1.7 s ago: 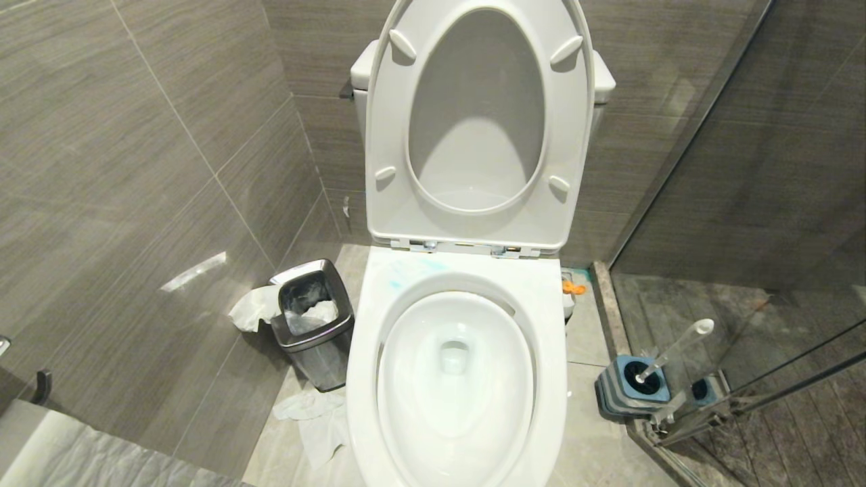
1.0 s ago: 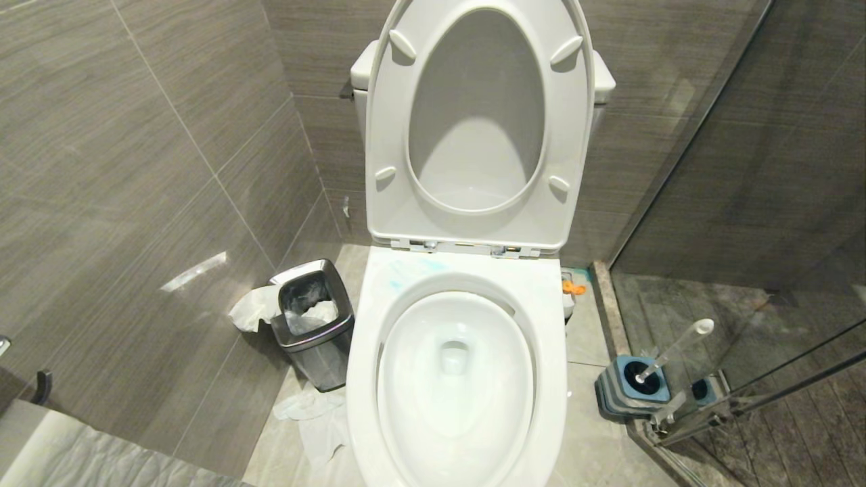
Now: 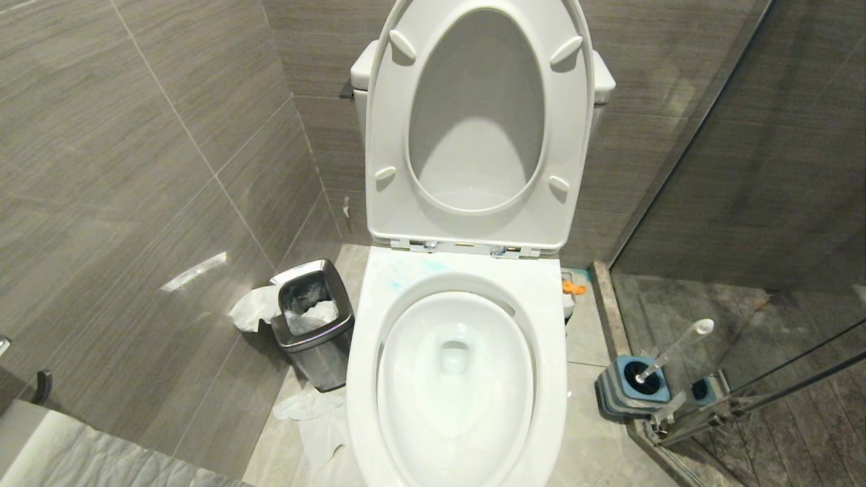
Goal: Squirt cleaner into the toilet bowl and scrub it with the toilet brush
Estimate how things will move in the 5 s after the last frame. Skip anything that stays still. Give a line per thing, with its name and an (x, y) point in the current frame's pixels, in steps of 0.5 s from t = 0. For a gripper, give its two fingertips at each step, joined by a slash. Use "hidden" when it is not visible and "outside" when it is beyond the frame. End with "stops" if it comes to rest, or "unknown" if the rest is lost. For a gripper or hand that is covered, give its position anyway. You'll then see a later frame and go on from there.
white cleaner bottle with orange cap: (558, 303) (558, 303) (558, 303) (558, 303) (558, 303) (558, 303) (561, 295) (568, 278) (579, 261) (592, 244) (606, 229)

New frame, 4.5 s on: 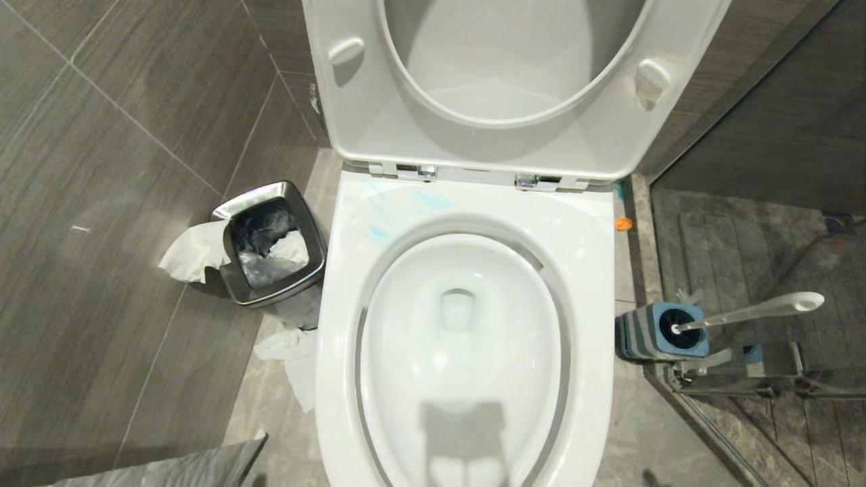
white cleaner bottle with orange cap: (591, 245) (605, 230) (610, 226) (616, 221) stops
robot's right gripper: outside outside outside outside outside outside (800, 361)/(802, 361) (711, 293)/(712, 293) (697, 301)/(699, 301) (707, 325)/(708, 325) (700, 329)/(701, 329)

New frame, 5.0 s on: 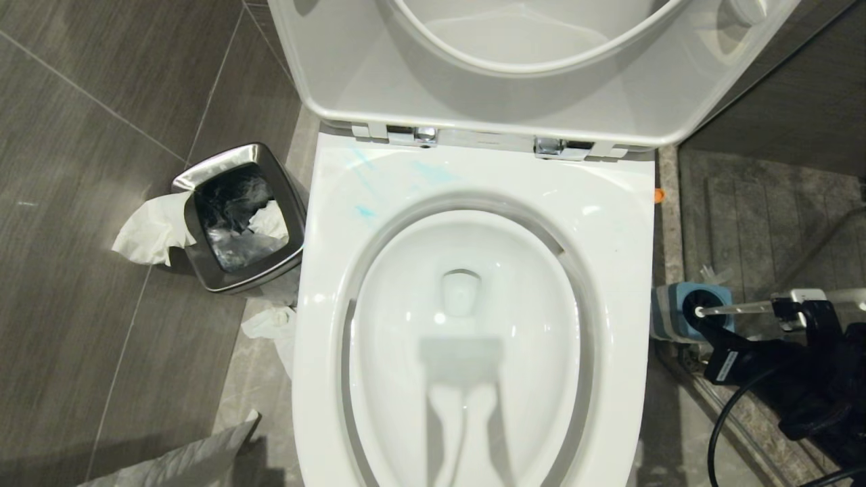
robot's right gripper: (700, 329)/(701, 329) (689, 333)/(690, 333) (670, 324)/(685, 326) (641, 300)/(680, 302) (622, 286)/(667, 284) (604, 271)/(647, 264) (606, 270)/(649, 260) (602, 254)/(645, 244) (591, 244)/(633, 234) (584, 229)/(626, 218) (582, 225)/(623, 215)

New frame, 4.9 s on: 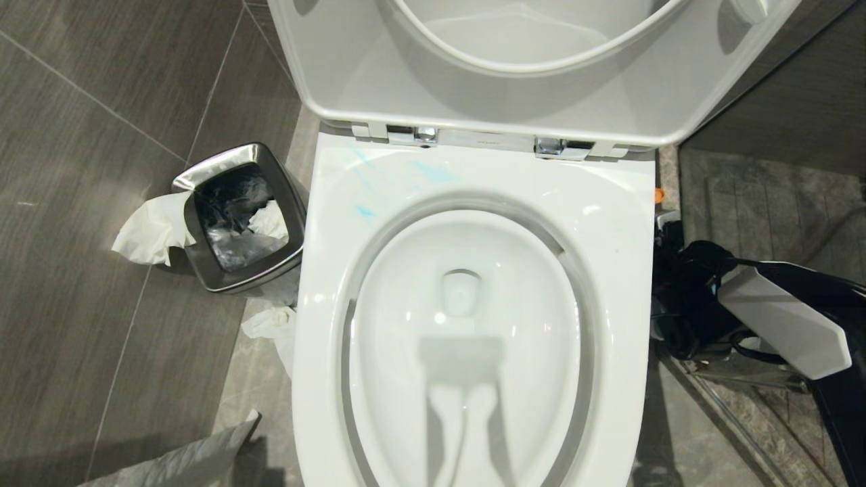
white cleaner bottle with orange cap: (617, 221) (617, 221) (617, 221) (617, 220) (618, 219) (619, 217) (621, 216) (626, 203) (648, 178) (691, 138) (745, 114)
robot's right gripper: (583, 225)/(625, 214) (581, 218)/(623, 207) (576, 219)/(616, 208) (578, 205)/(619, 194) (576, 203)/(616, 193) (584, 202)/(608, 196) (587, 200)/(608, 195) (598, 186)/(620, 181) (618, 163)/(641, 158) (653, 122)/(680, 117) (736, 71)/(770, 67)

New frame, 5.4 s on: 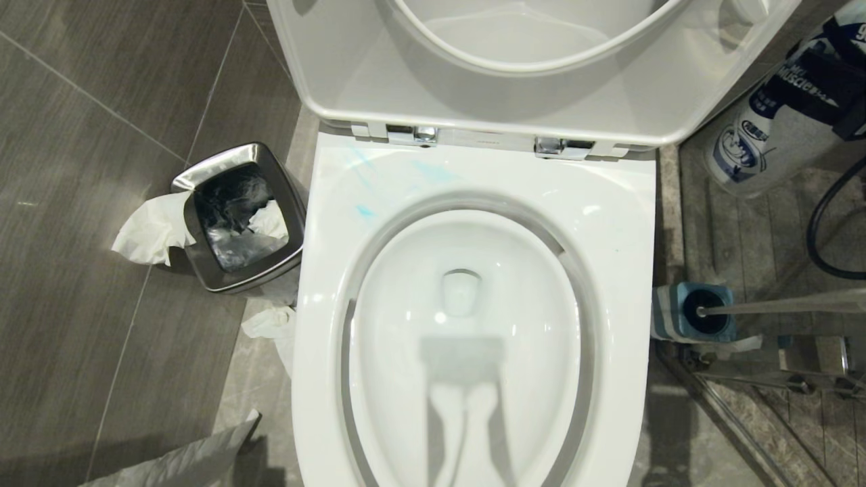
white cleaner bottle with orange cap: (794, 106) (842, 156) (861, 203) hidden hidden hidden hidden hidden (863, 241) (856, 246) (853, 246)
robot's right gripper: (818, 50)/(857, 49) outside outside outside outside outside outside outside outside outside outside

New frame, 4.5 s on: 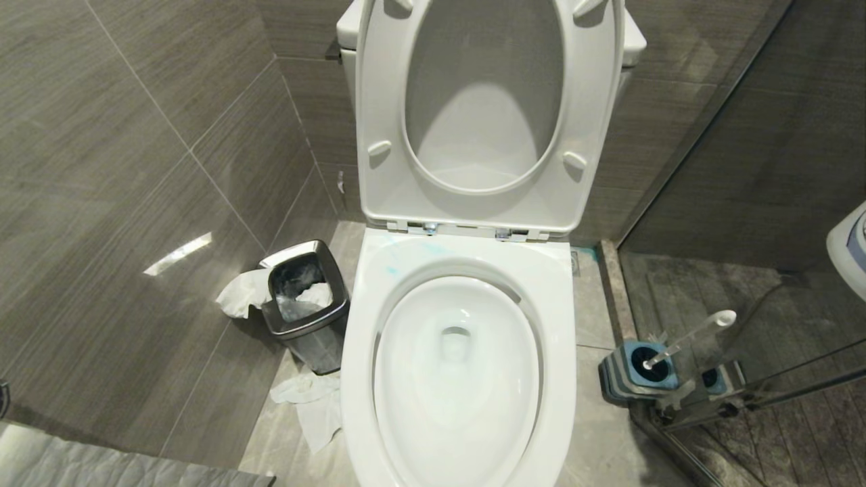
white cleaner bottle with orange cap: (855, 246) (853, 246) (839, 228) (760, 191) (686, 206) (620, 228) (587, 231) (590, 227) (585, 223) stops
robot's right gripper: outside outside outside (730, 162)/(782, 155) (625, 204)/(669, 186) (582, 217)/(618, 190) (566, 230)/(590, 198) (563, 236)/(576, 201) (549, 227)/(554, 193) (545, 241)/(542, 210) (557, 225)/(551, 195)

